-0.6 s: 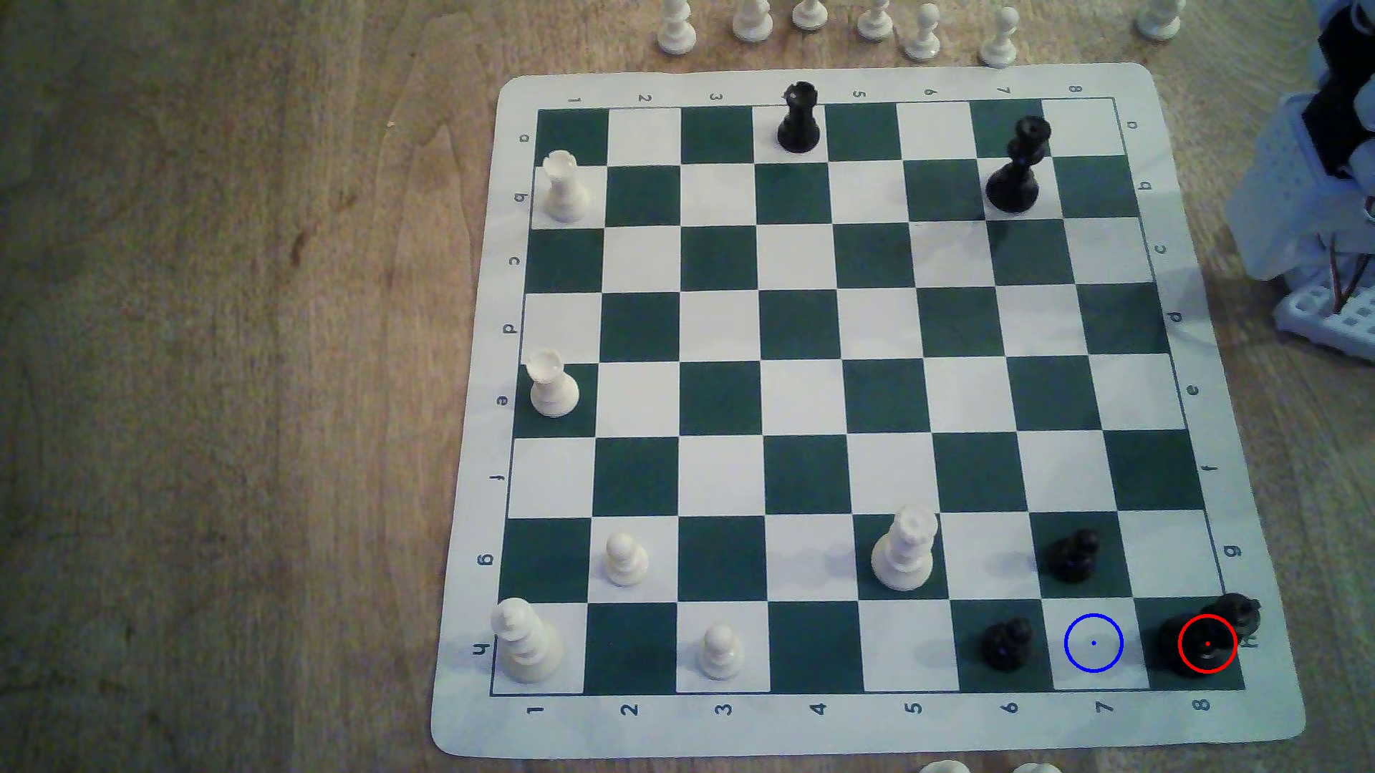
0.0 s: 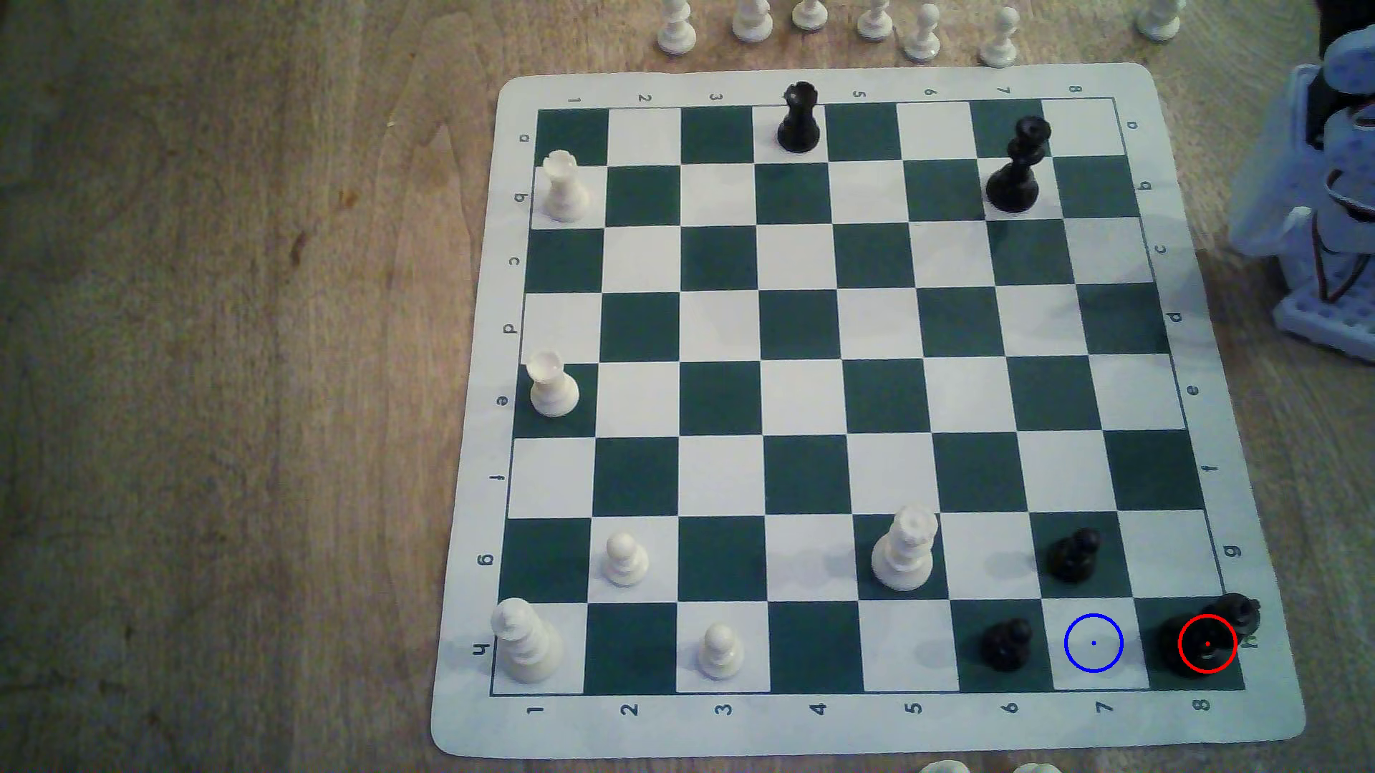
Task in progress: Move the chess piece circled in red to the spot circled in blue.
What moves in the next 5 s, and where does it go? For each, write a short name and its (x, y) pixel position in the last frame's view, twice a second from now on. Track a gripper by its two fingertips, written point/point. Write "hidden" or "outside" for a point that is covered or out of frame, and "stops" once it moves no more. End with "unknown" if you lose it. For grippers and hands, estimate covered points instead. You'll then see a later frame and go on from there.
gripper: outside outside outside outside (1116, 267)/(1117, 267) (1216, 412)/(1248, 432) (1228, 483)/(1312, 525) (1210, 552)/(1270, 578) (1210, 584)/(1263, 606) (1199, 599)/(1236, 614) (1199, 590)/(1216, 597)

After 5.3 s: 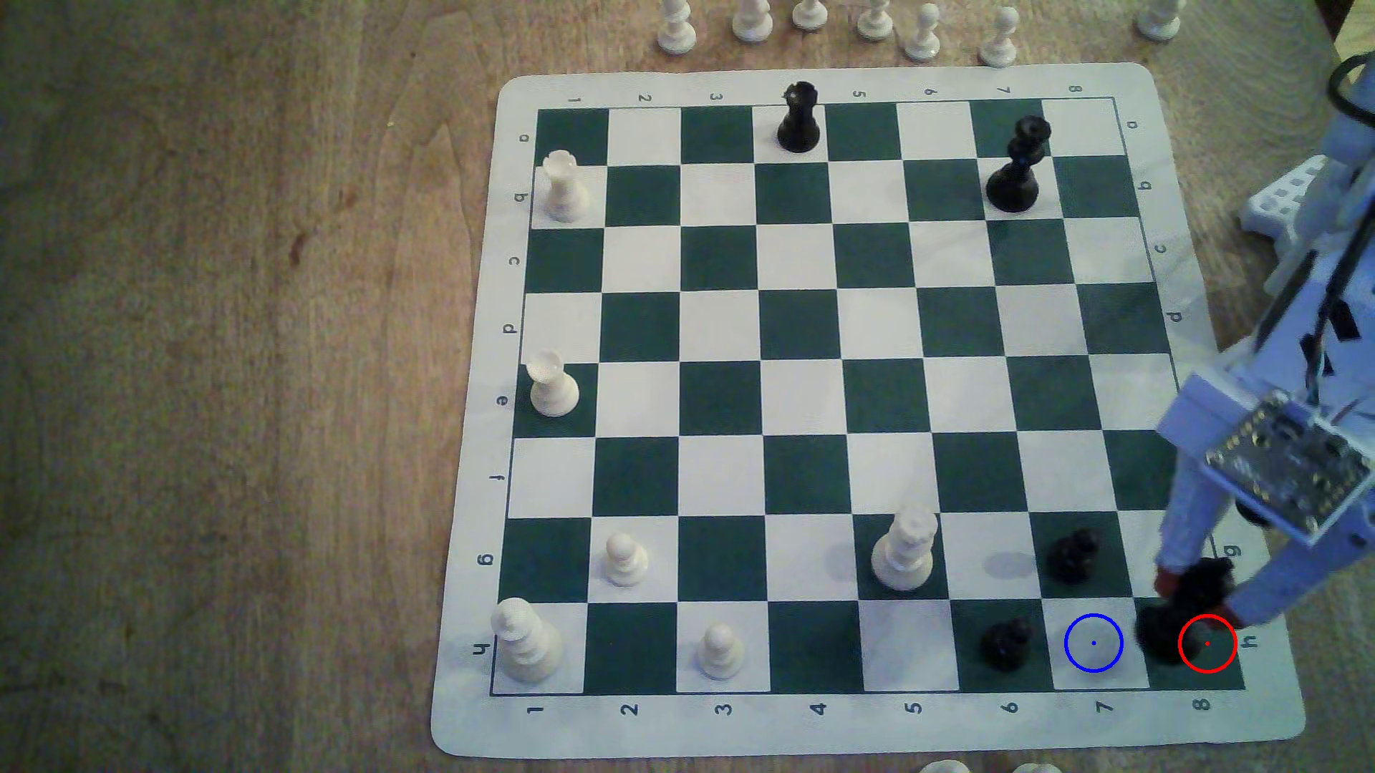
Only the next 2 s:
black chess king: (1182, 614) (1104, 599) (1117, 621) (1106, 623) (1100, 625)
gripper: (1175, 581)/(1193, 590) (1098, 568)/(1114, 578) (1111, 587)/(1127, 595) (1097, 588)/(1113, 597) (1093, 593)/(1166, 636)

